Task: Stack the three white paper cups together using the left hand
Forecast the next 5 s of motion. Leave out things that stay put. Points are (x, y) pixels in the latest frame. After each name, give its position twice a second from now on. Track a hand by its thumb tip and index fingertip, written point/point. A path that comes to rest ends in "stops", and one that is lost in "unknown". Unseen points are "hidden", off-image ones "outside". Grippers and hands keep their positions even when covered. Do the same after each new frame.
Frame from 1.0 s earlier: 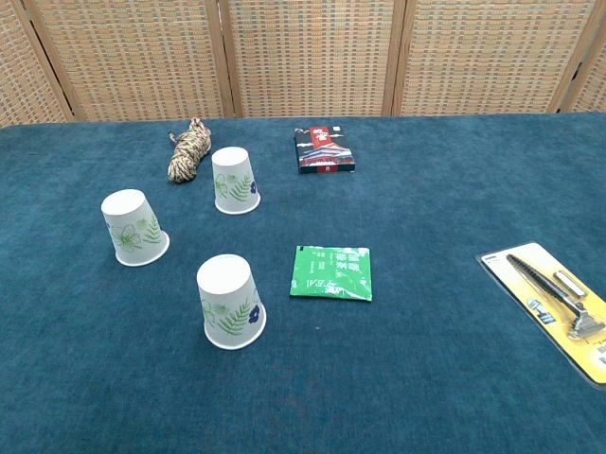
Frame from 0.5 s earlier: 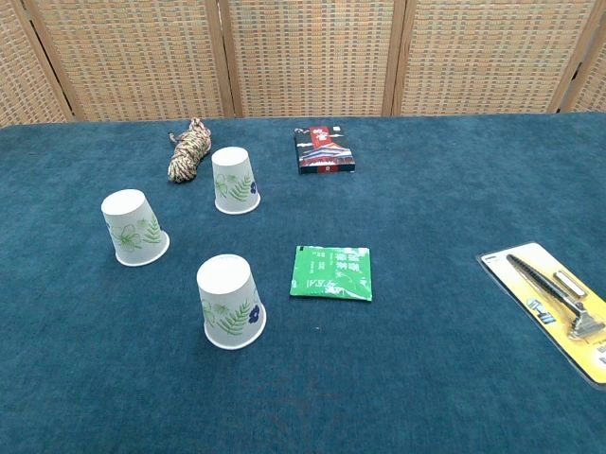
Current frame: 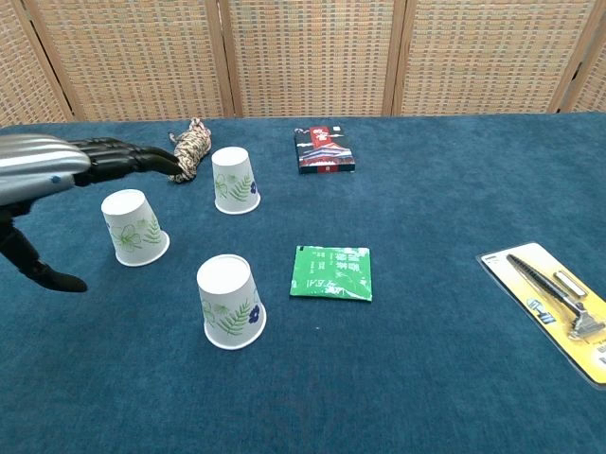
white paper cup with leaf print: (230, 302) (230, 302) (234, 294) (236, 281) (190, 170) (105, 163) (110, 185) (125, 213) (131, 222) stops
five-fingered robot hand: (85, 288)/(182, 171) (204, 314)/(305, 228) (216, 313)/(277, 260) (222, 303)/(263, 263) (178, 192)/(217, 149) (96, 181)/(128, 142) (94, 191)/(128, 154) (102, 188)/(161, 113) (159, 160)/(213, 76) (202, 181)/(243, 111) (227, 192)/(252, 146)

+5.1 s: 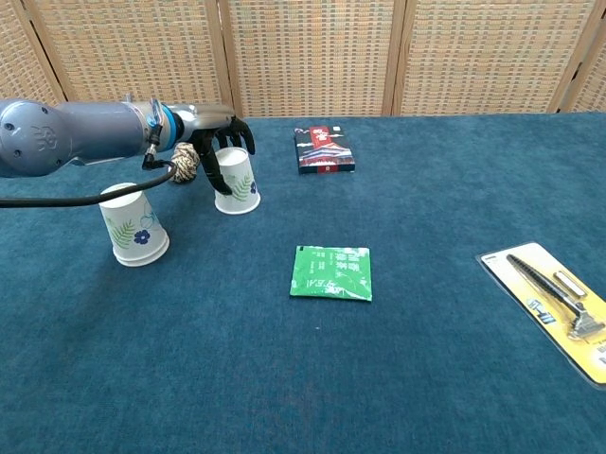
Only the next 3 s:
white paper cup with leaf print: (235, 181) (235, 172) (222, 144) (164, 131) (103, 157) (113, 176) (121, 188)
five-fingered robot hand: (231, 193)/(253, 153) (232, 184)/(247, 150) (218, 157)/(234, 123) (155, 146)/(180, 110) (93, 173)/(122, 138) (98, 189)/(134, 151) (98, 195)/(146, 152)

